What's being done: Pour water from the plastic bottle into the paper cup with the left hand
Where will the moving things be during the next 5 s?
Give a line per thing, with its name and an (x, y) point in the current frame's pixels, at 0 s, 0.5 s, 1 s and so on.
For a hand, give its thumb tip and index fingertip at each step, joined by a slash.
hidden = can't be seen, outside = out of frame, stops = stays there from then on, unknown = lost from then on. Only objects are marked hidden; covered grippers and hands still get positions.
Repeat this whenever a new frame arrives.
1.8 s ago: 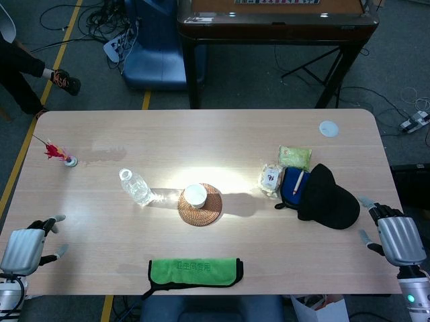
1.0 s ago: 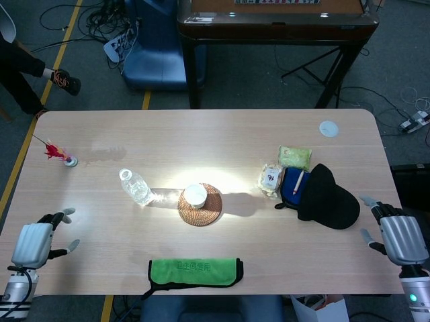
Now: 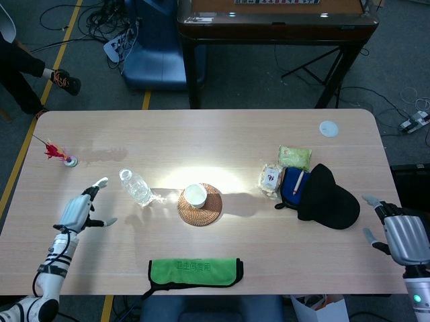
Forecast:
clear plastic bottle: (137, 188) (137, 188) (137, 188) (138, 188) (142, 188) (143, 188) (144, 188) (145, 188) (150, 188) (154, 190) (155, 191)
left robot hand: (116, 219)/(107, 178) (131, 207)/(120, 168) (139, 201)/(127, 163) (147, 199)/(134, 163) (154, 199)/(140, 164) (156, 198)/(146, 170) (159, 197)/(149, 174) (162, 196)/(152, 177) (165, 197)/(158, 177) (161, 200)/(159, 178) (155, 200)/(159, 178)
right robot hand: (365, 228)/(363, 196) (367, 228)/(365, 197) (368, 228)/(367, 195) (370, 227)/(369, 196) (370, 228)/(369, 196) (372, 227)/(370, 196) stops

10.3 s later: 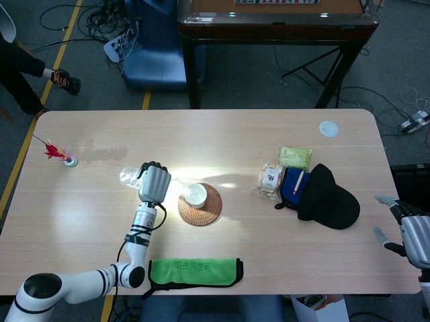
clear plastic bottle: (153, 182) (156, 186) (156, 190) (146, 184) (134, 181) (126, 186) (122, 191) (121, 194) stops
left robot hand: (150, 194)/(162, 174) (153, 197)/(163, 176) (157, 199)/(161, 177) (155, 193)/(147, 171) (148, 187)/(135, 169) (140, 189)/(124, 173) (136, 193)/(118, 176) (134, 198)/(115, 180) (135, 205)/(115, 172) (134, 208)/(114, 174) (126, 216)/(109, 180)
right robot hand: (375, 227)/(375, 197) (375, 227)/(376, 196) (374, 227)/(374, 197) (371, 228)/(371, 198) (370, 229)/(368, 199) (370, 229)/(369, 199) (370, 230)/(368, 199) stops

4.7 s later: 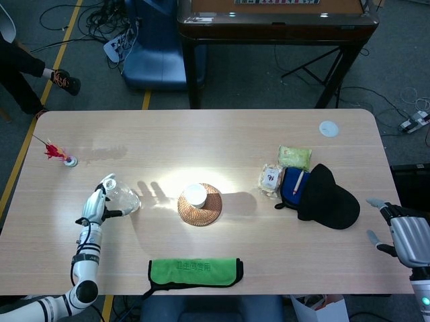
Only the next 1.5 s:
left robot hand: (133, 209)/(114, 174) (121, 220)/(106, 183) (108, 222)/(101, 189) (100, 230)/(93, 216)

